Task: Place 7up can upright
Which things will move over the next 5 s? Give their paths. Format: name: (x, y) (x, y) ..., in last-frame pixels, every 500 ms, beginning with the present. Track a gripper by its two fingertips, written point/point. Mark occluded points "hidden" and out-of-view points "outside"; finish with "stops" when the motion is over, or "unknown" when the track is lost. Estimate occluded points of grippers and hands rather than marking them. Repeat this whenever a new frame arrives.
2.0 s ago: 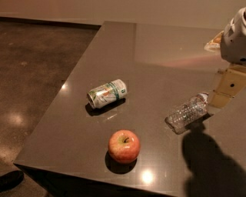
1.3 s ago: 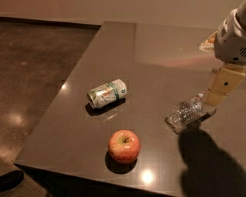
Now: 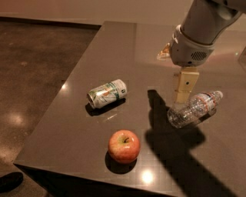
white and green 7up can: (107, 94) (107, 94) (107, 94) (107, 94) (107, 94) (107, 94) (107, 94) (108, 95) (107, 95) (113, 90) (123, 81)
robot gripper with yellow fingers: (179, 107)/(158, 58) (173, 105)/(152, 56) (158, 99)/(135, 53) (143, 99)/(118, 57) (134, 103)/(107, 64) (126, 110)/(99, 72) (122, 114)/(95, 78) (114, 112)/(99, 86) (111, 111)/(100, 89) (114, 104)/(105, 83) (121, 95)/(115, 73)

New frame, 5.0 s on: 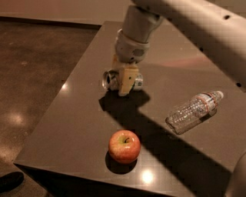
white and green 7up can: (123, 81) (128, 75) (129, 70) (128, 66) (128, 62) (129, 61) (130, 57) (133, 55) (135, 56) (137, 58) (138, 58)
robot gripper with yellow fingers: (121, 95)/(115, 73) (124, 88)/(119, 66) (123, 81)/(120, 61) (120, 75)/(120, 58) (116, 68)/(119, 54) (118, 66)/(121, 52) (120, 61)/(124, 48) (122, 58)/(127, 46) (125, 59)/(130, 47) (127, 60)/(132, 49) (129, 60)/(133, 50)

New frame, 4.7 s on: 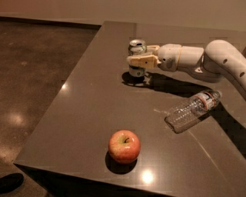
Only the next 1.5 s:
robot gripper with yellow fingers: (128, 60)/(132, 49) (129, 60)/(134, 50) (128, 64)/(136, 47) (127, 68)/(138, 45)

